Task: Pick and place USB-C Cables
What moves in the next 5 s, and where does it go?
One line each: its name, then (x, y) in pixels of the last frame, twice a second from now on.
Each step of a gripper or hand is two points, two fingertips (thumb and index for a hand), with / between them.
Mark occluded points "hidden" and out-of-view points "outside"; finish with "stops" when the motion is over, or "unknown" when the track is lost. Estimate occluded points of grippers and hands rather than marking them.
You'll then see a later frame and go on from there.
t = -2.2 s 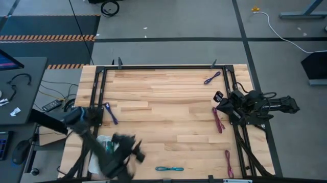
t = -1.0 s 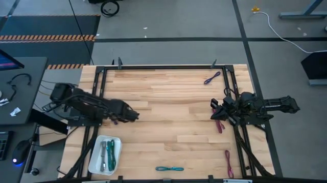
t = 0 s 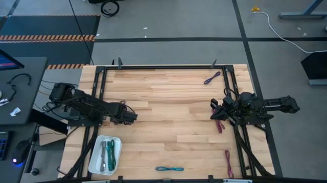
navy blue cable: (118, 110) (140, 117) (112, 142) (114, 148) (116, 153) (118, 155) hidden (118, 156) stops
robot's left gripper: (117, 120)/(118, 120) (134, 127)/(135, 127) (107, 157)/(108, 157) (106, 167)/(107, 168) (113, 165)/(115, 166) (111, 165)/(116, 166) (126, 149)/(133, 152) (165, 125)/(167, 129) (170, 104)/(171, 105) (169, 107)/(170, 108) (169, 108)/(170, 109)
robot's right gripper: (211, 118)/(211, 118) (209, 115)/(209, 115) (208, 113)/(208, 113) (208, 112)/(208, 111) (208, 112)/(208, 111) (208, 112)/(208, 112) (208, 112)/(208, 112) (206, 116)/(206, 116) (206, 120)/(206, 120) (218, 129)/(219, 126) (217, 123)/(220, 119)

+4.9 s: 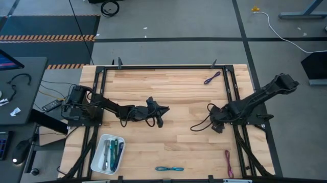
maroon cable: hidden hidden hidden hidden (174, 119) (170, 119) (165, 118) hidden hidden (109, 157) (108, 159)
human hand: outside outside outside outside outside (300, 53)/(303, 60) (288, 43)/(293, 48) outside outside outside outside
robot's left gripper: (169, 108)/(170, 109) (169, 109)/(169, 110) (170, 114)/(171, 116) (173, 112)/(173, 123) (177, 113)/(177, 121) (176, 117)/(176, 118) (156, 123)/(157, 124) (116, 146)/(117, 146) (109, 153)/(110, 153) (108, 155)/(111, 157) (102, 154)/(109, 157)
robot's right gripper: (217, 124)/(220, 119) (216, 123)/(217, 122) (186, 119)/(186, 119) (176, 121)/(176, 120) (175, 122)/(175, 121) (179, 118)/(180, 114) (185, 115)/(186, 109) (182, 116)/(183, 111) (181, 116)/(182, 111) (181, 116)/(182, 111) (182, 118)/(183, 113)

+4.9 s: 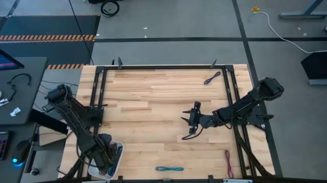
maroon cable: (229, 164) (229, 164) (229, 164) (229, 164) (229, 164) (227, 165) (214, 156) (197, 143) (182, 130) (177, 128) (162, 135)
robot's left gripper: (104, 155)/(110, 156) (132, 134)/(136, 138) (167, 126)/(169, 131) (181, 120)/(182, 125) (181, 135)/(180, 140) (180, 137)/(179, 141) (181, 137)/(179, 141) (181, 135)/(180, 140) (181, 126)/(181, 136) (180, 126)/(180, 131) (165, 131)/(166, 132)
robot's right gripper: (181, 118)/(182, 112) (185, 125)/(186, 119) (205, 147)/(203, 142) (232, 158)/(233, 155) (226, 156)/(231, 151) (228, 152)/(229, 152) (214, 144)/(214, 144) (203, 132)/(203, 132) (187, 122)/(187, 122) (187, 123)/(187, 122) (188, 119)/(190, 114)

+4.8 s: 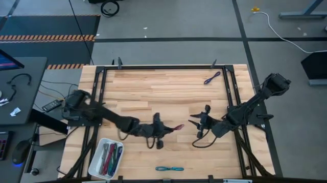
maroon cable: (174, 129) (138, 146) (118, 155) stops
purple cable: (212, 78) (212, 78) (212, 78) (212, 78) (212, 78) (212, 78) (212, 78) hidden hidden hidden (186, 108)
robot's left gripper: (174, 129)/(174, 130) (138, 147)/(138, 148) (109, 162)/(110, 162) (110, 155)/(111, 155) (110, 161)/(116, 164) (134, 133)/(138, 140) (156, 118)/(161, 125) (172, 115)/(174, 121) (171, 119)/(174, 125) stops
robot's right gripper: (189, 120)/(190, 116) (184, 118)/(186, 113) (181, 120)/(183, 115) (181, 120)/(183, 115) (181, 121)/(183, 116) (189, 130)/(189, 125) (204, 103)/(207, 99) (203, 86)/(207, 80) (207, 86)/(208, 80) (201, 83)/(201, 82) (182, 102)/(182, 102)

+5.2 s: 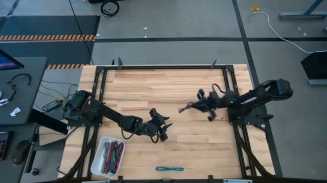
purple cable: (186, 108) (185, 111) (185, 114) (180, 118) (174, 123) hidden hidden hidden hidden (101, 156) (101, 156)
robot's left gripper: (170, 118)/(173, 123) (180, 111)/(183, 122) (182, 112)/(183, 115) (183, 118)/(183, 118) (164, 127)/(164, 127) (110, 152)/(111, 152) (96, 159)/(97, 159) (104, 157)/(104, 157) (91, 161)/(99, 163) (154, 154)/(155, 164) (164, 165)/(161, 175)
robot's right gripper: (191, 106)/(191, 106) (191, 115)/(191, 115) (191, 115)/(191, 115) (191, 116)/(191, 115) (186, 113)/(185, 107) (185, 113)/(184, 107) (185, 113)/(184, 107) (185, 113)/(184, 107) (185, 113)/(184, 107) (189, 123)/(186, 117) (191, 120)/(189, 114)

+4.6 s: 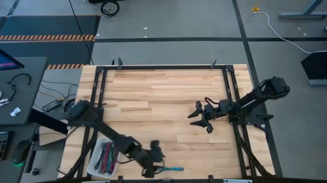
teal cable: (170, 169) (170, 169) (169, 163) (168, 140) (118, 141) (111, 154) (111, 155) stops
robot's left gripper: (164, 157)/(163, 167) (163, 165)/(160, 175) (165, 161)/(164, 166) (163, 143)/(163, 144) (109, 148)/(109, 149) (97, 161)/(98, 161) (104, 165)/(106, 165) (101, 161)/(109, 165) (150, 138)/(153, 142) (181, 118)/(181, 119) (160, 101)/(160, 101)
robot's right gripper: (190, 124)/(188, 118) (191, 119)/(189, 113) (191, 119)/(189, 113) (191, 119)/(189, 113) (190, 115)/(189, 109) (190, 115)/(189, 109) (190, 115)/(189, 109) (191, 117)/(189, 111) (199, 136)/(196, 132) (213, 150)/(211, 149) (201, 115)/(201, 115)

